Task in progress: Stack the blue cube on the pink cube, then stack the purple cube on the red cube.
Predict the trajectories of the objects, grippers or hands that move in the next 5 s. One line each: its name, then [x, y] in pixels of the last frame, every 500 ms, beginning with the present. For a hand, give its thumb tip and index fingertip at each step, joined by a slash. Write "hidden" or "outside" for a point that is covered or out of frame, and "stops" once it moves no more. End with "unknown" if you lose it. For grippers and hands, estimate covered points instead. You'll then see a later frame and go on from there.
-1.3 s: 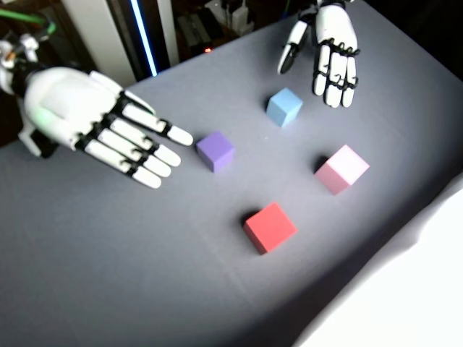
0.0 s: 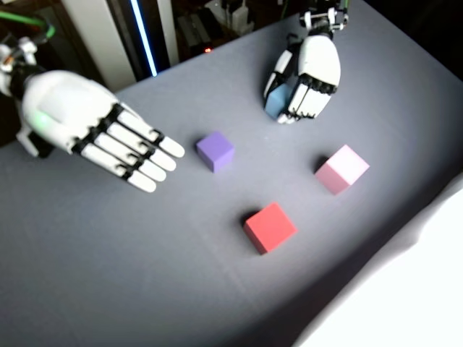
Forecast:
light blue cube: [281, 103] [314, 112] [337, 122] [346, 133] [356, 143] [359, 148] [360, 151] stops
left robot hand: [143, 123]/[181, 153] [144, 126]/[180, 155] [144, 128]/[180, 156] [144, 129]/[180, 157] [143, 130]/[180, 157] [144, 130]/[181, 157] [143, 130]/[180, 157] [147, 124]/[185, 149] [174, 129]/[211, 142] [197, 138]/[230, 145] [207, 142]/[238, 154]
right robot hand: [266, 96]/[282, 120] [295, 107]/[317, 132] [315, 118]/[341, 143] [322, 129]/[350, 154] [330, 140]/[358, 165] [331, 146]/[360, 169] [327, 147]/[377, 181] [316, 116]/[383, 145] [315, 71]/[371, 82] [319, 55]/[366, 59] [320, 55]/[369, 60]

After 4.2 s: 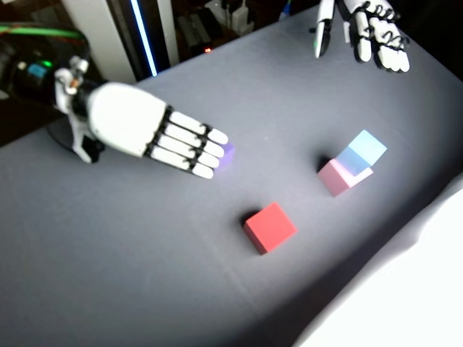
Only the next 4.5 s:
purple cube: [215, 151] [219, 152] [223, 152] hidden hidden hidden hidden hidden [277, 224] [277, 224]
left robot hand: [191, 136]/[226, 140] [201, 140]/[234, 149] [211, 144]/[241, 157] [244, 166]/[278, 184] [264, 196]/[298, 215] [268, 207]/[301, 227] [266, 205]/[313, 228] [262, 200]/[328, 227] [247, 173]/[315, 200] [212, 114]/[260, 133]
right robot hand: [318, 56]/[365, 59] [320, 55]/[367, 59] [321, 55]/[370, 60] [322, 58]/[370, 64] [315, 61]/[360, 72] [313, 62]/[359, 72] [313, 61]/[360, 70] [313, 60]/[360, 69] [313, 53]/[365, 61] [312, 34]/[377, 43]

